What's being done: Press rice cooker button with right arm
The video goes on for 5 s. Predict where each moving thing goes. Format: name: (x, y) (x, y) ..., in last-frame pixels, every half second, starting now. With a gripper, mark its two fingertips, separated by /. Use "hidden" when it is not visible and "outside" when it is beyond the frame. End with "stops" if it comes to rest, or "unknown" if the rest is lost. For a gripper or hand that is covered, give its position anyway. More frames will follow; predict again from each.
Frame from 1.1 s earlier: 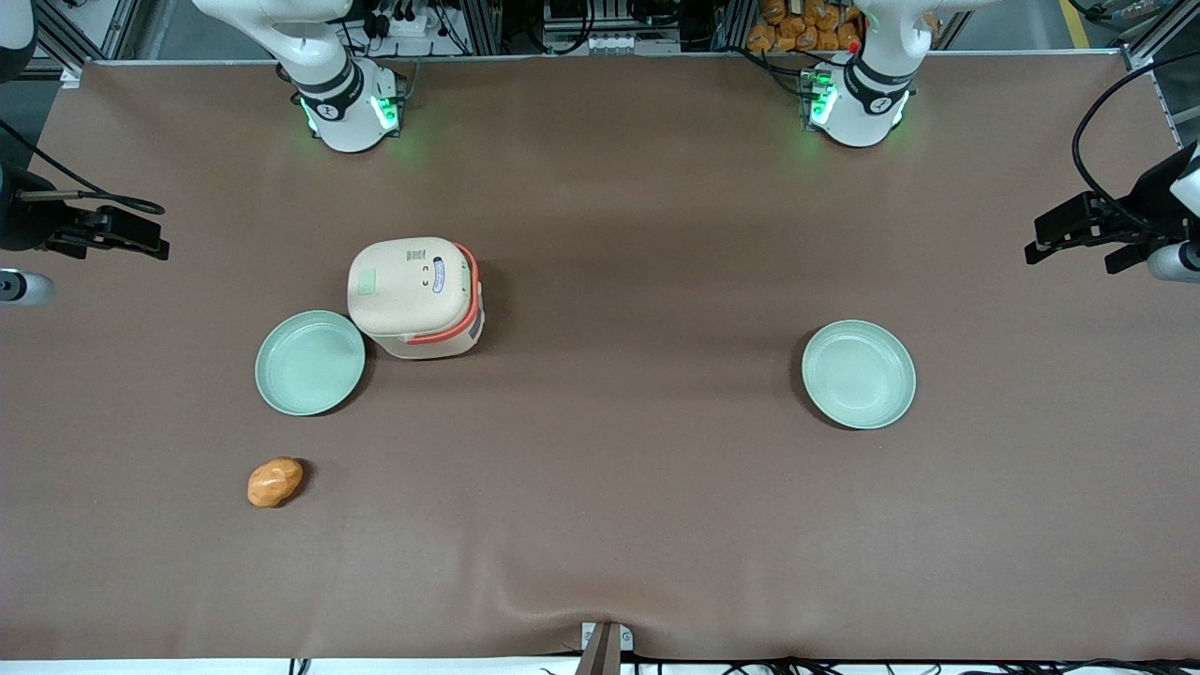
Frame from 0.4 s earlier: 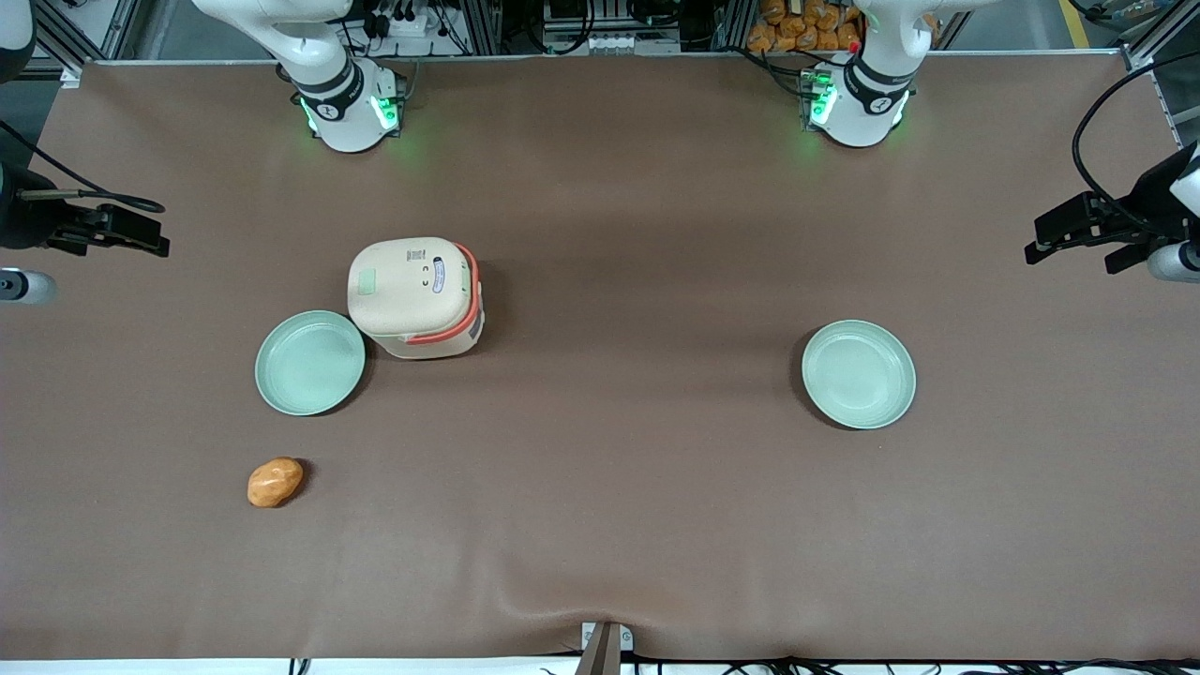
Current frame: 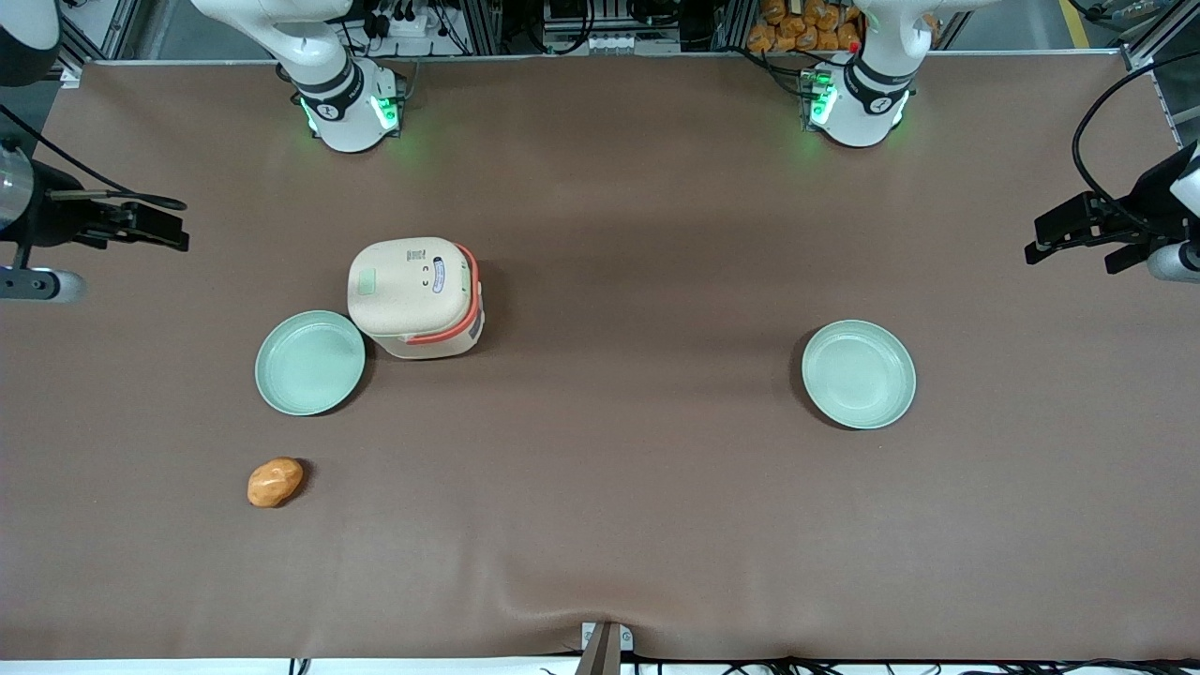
gripper: (113, 243)/(187, 244) (172, 272)/(245, 266) (260, 276)/(321, 275) (317, 289)/(375, 285) (345, 294)/(371, 292) (356, 285)/(356, 285) stops

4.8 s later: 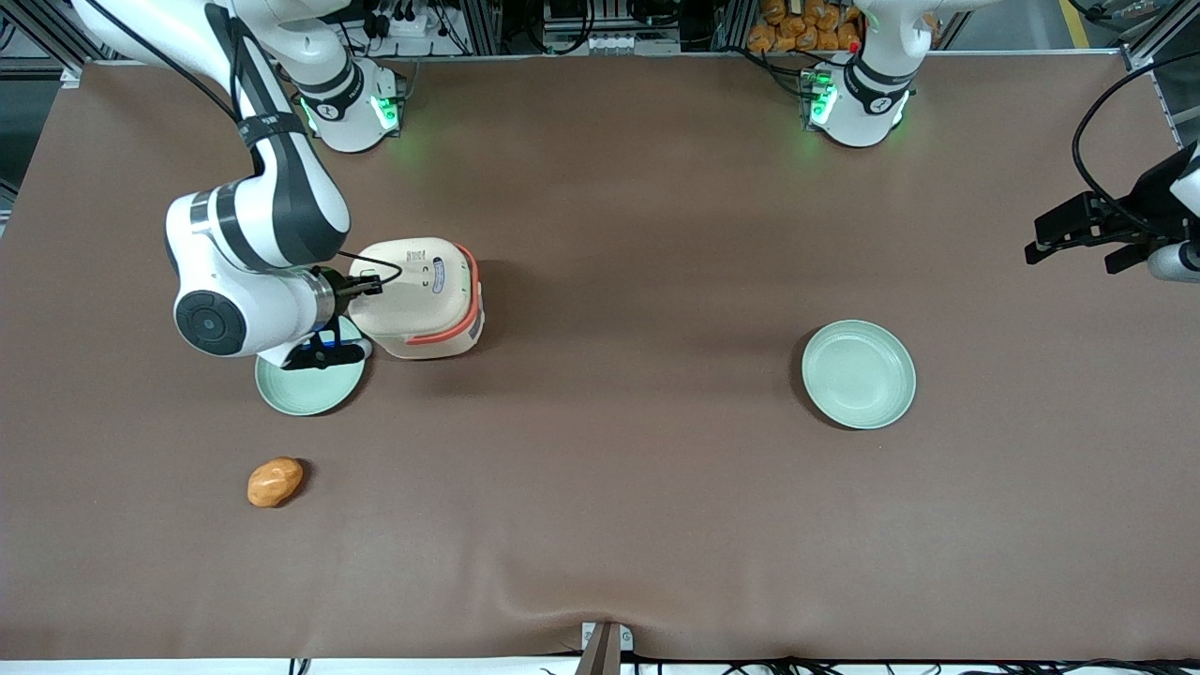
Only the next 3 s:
gripper: (364, 282)/(365, 282) (347, 278)/(347, 278) (324, 258)/(325, 258) (291, 267)/(307, 263) (170, 276)/(239, 269) (74, 251)/(157, 248) (83, 235)/(162, 231)

